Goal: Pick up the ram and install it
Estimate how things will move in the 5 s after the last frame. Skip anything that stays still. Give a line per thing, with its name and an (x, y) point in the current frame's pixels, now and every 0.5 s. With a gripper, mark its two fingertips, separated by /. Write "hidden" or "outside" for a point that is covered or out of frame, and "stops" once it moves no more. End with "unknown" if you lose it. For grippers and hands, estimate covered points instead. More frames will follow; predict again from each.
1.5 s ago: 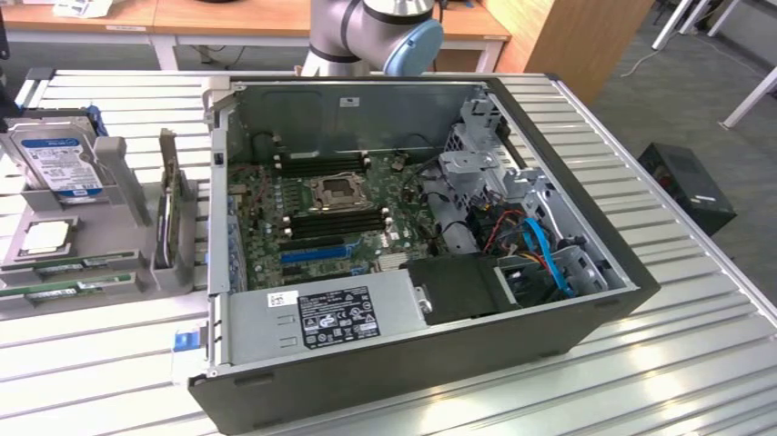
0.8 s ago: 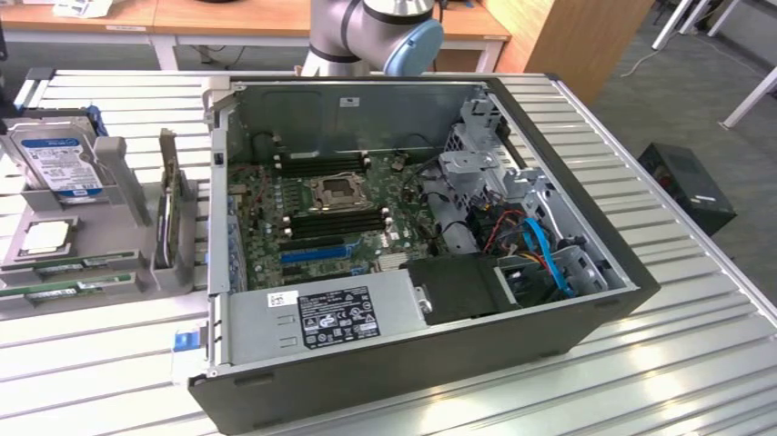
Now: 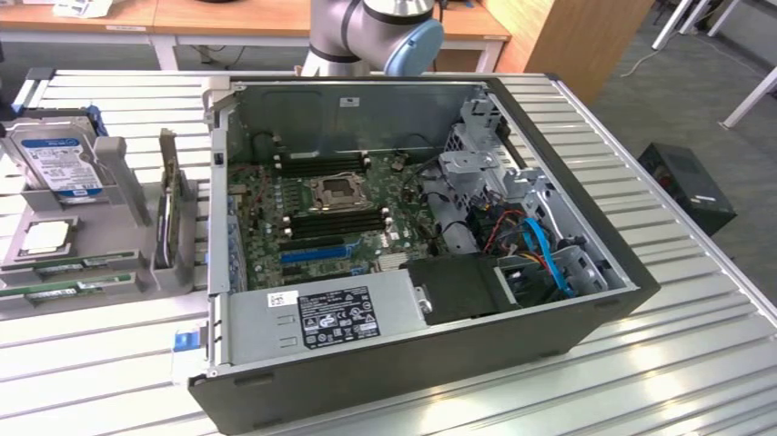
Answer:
black robot gripper: (2, 133)/(16, 115) (2, 134)/(15, 116) (1, 136)/(13, 117) (1, 137)/(13, 119) (1, 139)/(12, 120) (1, 139)/(12, 121) (3, 145)/(15, 125) (6, 150)/(18, 131) (10, 156)/(22, 136) (14, 162)/(26, 141) (18, 167)/(30, 147)

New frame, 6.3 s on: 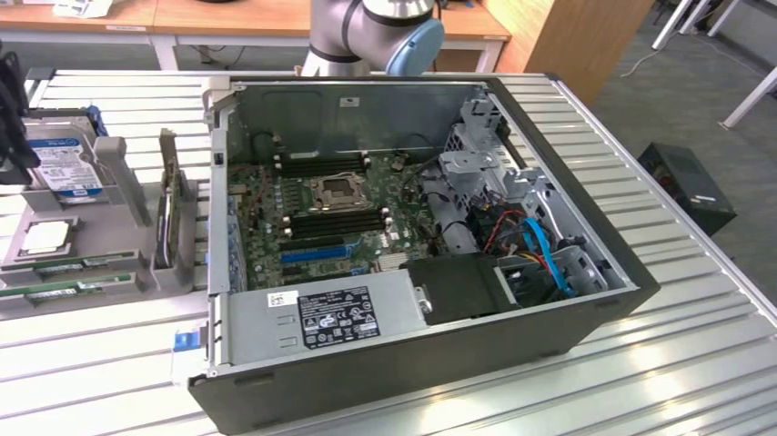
black robot gripper: (28, 182)/(39, 161) (32, 186)/(42, 166) (36, 191)/(45, 171) (39, 196)/(48, 176) (42, 201)/(51, 181) (46, 205)/(55, 185) (48, 210)/(58, 189) (51, 213)/(60, 193) (52, 214)/(60, 194) stops

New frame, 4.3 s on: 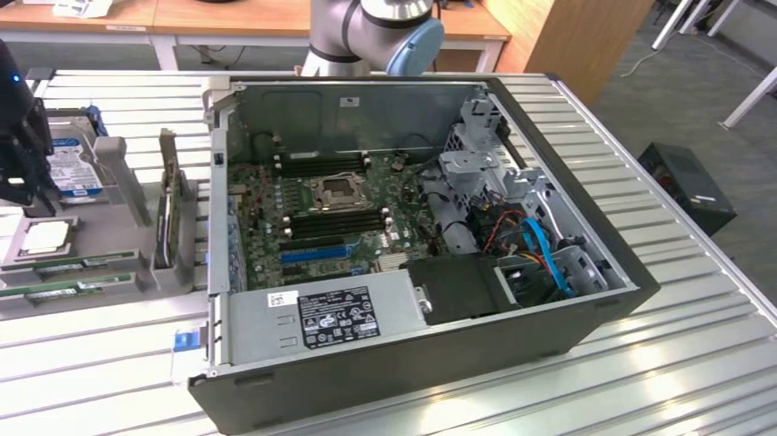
black robot gripper: (52, 214)/(61, 195) (51, 218)/(61, 198) (50, 222)/(61, 201) (49, 226)/(61, 204) (48, 230)/(61, 207) (46, 235)/(58, 213) (45, 238)/(56, 216) (46, 240)/(55, 219) (47, 242)/(56, 221) (50, 245)/(58, 224) (53, 248)/(60, 227)

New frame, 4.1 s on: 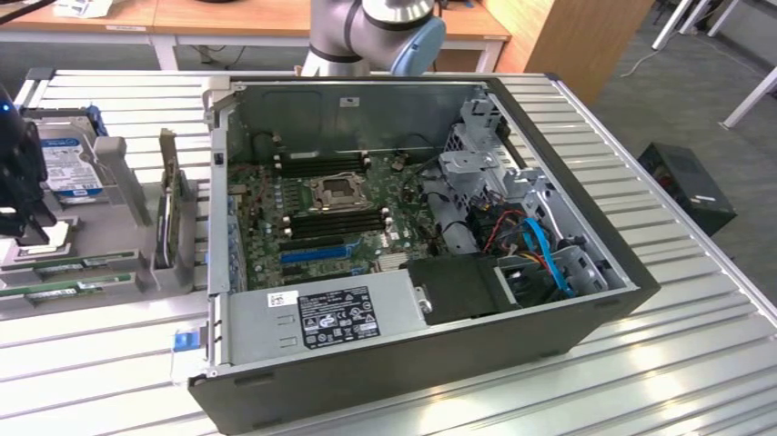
black robot gripper: (47, 242)/(56, 222) (50, 245)/(58, 225) (53, 249)/(61, 228) (56, 252)/(64, 231) (59, 255)/(66, 235) (60, 258)/(68, 239) (63, 262)/(69, 242) (65, 264)/(71, 245) (67, 266)/(73, 247) stops

